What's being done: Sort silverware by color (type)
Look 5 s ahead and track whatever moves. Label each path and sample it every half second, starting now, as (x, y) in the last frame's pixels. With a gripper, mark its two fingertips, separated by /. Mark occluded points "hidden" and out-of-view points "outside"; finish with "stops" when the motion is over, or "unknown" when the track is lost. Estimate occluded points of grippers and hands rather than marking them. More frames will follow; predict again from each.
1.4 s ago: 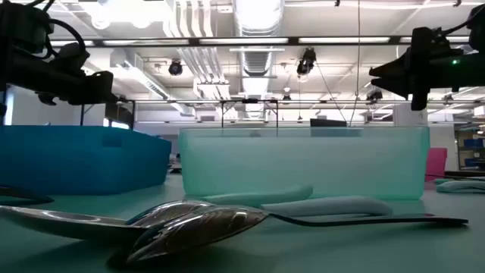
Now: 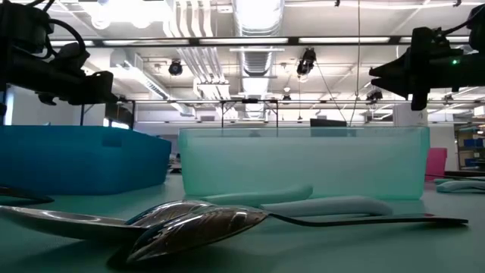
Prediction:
robot's right gripper: (368, 85)/(370, 92) (368, 85)/(370, 92) (368, 85)/(370, 92) (368, 85)/(370, 92) (368, 85)/(370, 92) (368, 85)/(370, 92) (368, 85)/(370, 92) (368, 83)/(370, 91) (369, 58)/(370, 67) (353, 67)/(355, 76) (356, 98)/(362, 104)

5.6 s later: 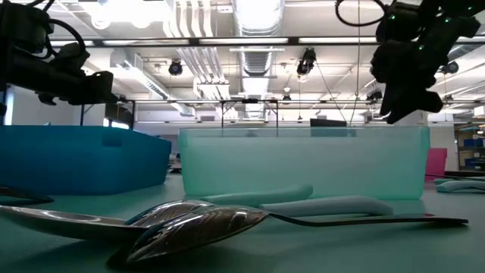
all-metal fork: (438, 176) (438, 176) (438, 176) (438, 176) (438, 176) (431, 166) (408, 141) (378, 121) (354, 113) hidden hidden
green-handled spoon: (474, 181) (474, 181) (474, 181) (474, 181) (474, 181) (474, 181) (472, 175) (463, 170) (443, 179) (440, 180) (440, 180)
blue-handled fork: (479, 187) (479, 187) (479, 187) (479, 187) (479, 187) (470, 179) (464, 177) (472, 184) (475, 187) stops
robot's right gripper: (384, 114)/(390, 121) (399, 135)/(403, 141) (412, 151)/(416, 156) (419, 167)/(422, 170) (425, 180)/(428, 181) (425, 176)/(426, 177) (377, 138)/(377, 139) (366, 115)/(367, 114) (334, 97)/(336, 95) (337, 99)/(339, 96) (356, 121)/(357, 121)

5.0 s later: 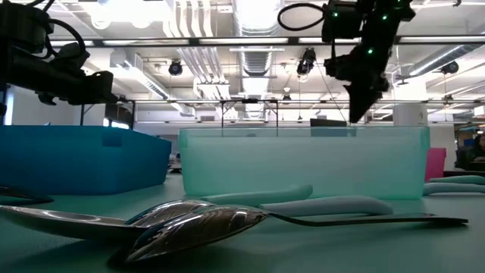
translucent mint green bin: (304, 162) (304, 162) (304, 162) (304, 162) (304, 162) (298, 162) (285, 162) (271, 162) (257, 162) stops
green-handled spoon: (440, 180) (440, 180) (440, 180) (440, 180) (440, 180) (437, 178) (430, 172) (412, 156) (348, 103) (301, 61) (276, 39)
robot's left gripper: (112, 100)/(117, 100) (112, 100)/(117, 100) (112, 100)/(117, 100) (112, 100)/(117, 100) (112, 100)/(117, 100) (112, 100)/(117, 100) (113, 98)/(118, 98) (133, 72)/(135, 69) (148, 80)/(149, 75) (167, 73)/(167, 69) (225, 70)/(225, 67)
robot's right gripper: (356, 121)/(357, 121) (407, 130)/(405, 131) (427, 151)/(420, 151) (433, 172)/(425, 171) (424, 185)/(418, 183) (422, 191)/(422, 191) (406, 180)/(406, 180) (390, 166)/(390, 166) (328, 102)/(328, 102) (277, 41)/(277, 41) (260, 24)/(260, 24)

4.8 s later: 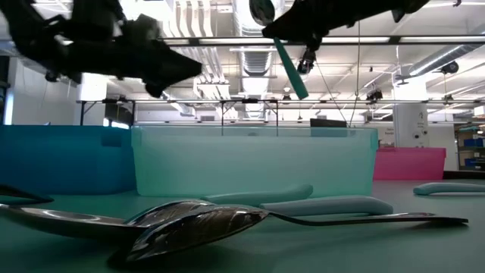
green-handled spoon: (279, 46) (271, 28) (267, 32) (264, 36) (265, 35) (258, 38) (222, 53) (187, 68) (130, 89) hidden hidden
robot's left gripper: (204, 74)/(205, 70) (248, 59)/(249, 55) (265, 47)/(266, 43) (264, 47)/(265, 43) (262, 41)/(263, 37) (272, 38)/(273, 35) (272, 40)/(273, 39) (232, 79)/(232, 78) (119, 105)/(118, 104) (73, 121)/(71, 119) (91, 122)/(88, 118)
robot's right gripper: (263, 34)/(263, 34) (256, 12)/(256, 12) (248, 18)/(248, 18) (245, 17)/(245, 17) (246, 15)/(246, 16) (246, 15)/(246, 16) (251, 22)/(252, 24) (310, 59)/(311, 67) (408, 128)/(405, 133) (457, 149)/(449, 154) (467, 155)/(459, 159)

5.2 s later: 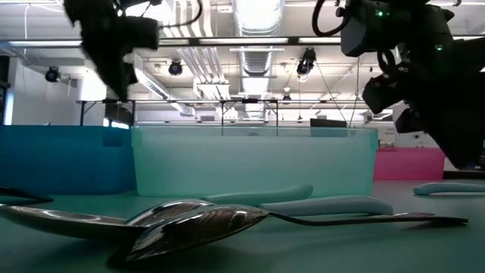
blue-handled fork: (476, 188) (444, 164) (412, 141) (380, 117) (298, 75) (264, 58) (264, 55) (264, 56) (263, 57) (260, 74) (240, 114)
robot's left gripper: (126, 99)/(123, 93) (170, 22)/(166, 13) (145, 42)/(141, 34) (201, 58)/(198, 52) (224, 36)/(223, 28) (257, 53)/(259, 48) (250, 53)/(251, 46) (253, 39)/(256, 27) (258, 26)/(260, 17) (257, 33)/(258, 30) (238, 86)/(239, 83)
robot's right gripper: (482, 161)/(472, 165) outside/(479, 200) (478, 187)/(476, 187) (365, 108)/(364, 108) (274, 52)/(274, 52) (258, 55)/(258, 55) (260, 48)/(260, 48) (260, 50)/(260, 50) (259, 52)/(259, 52) (273, 50)/(273, 52) (397, 106)/(392, 107)

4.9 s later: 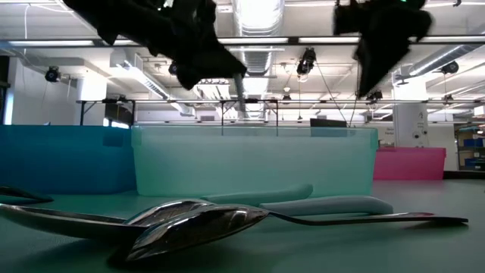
blue-handled fork: (242, 110) (231, 129) hidden hidden (227, 190) stops
robot's left gripper: (243, 76)/(244, 74) (239, 90)/(241, 85) (259, 74)/(261, 62) (257, 79)/(259, 67) (257, 79)/(259, 67) (257, 81)/(258, 68) (256, 82)/(258, 69) (255, 83)/(257, 71) (252, 90)/(253, 79) stops
robot's right gripper: (371, 96)/(367, 99) (462, 117)/(451, 121) (483, 132)/(472, 134) outside outside outside outside/(480, 193) (440, 175)/(436, 176) (458, 189)/(448, 188) (473, 218)/(472, 217) (399, 157)/(399, 157)

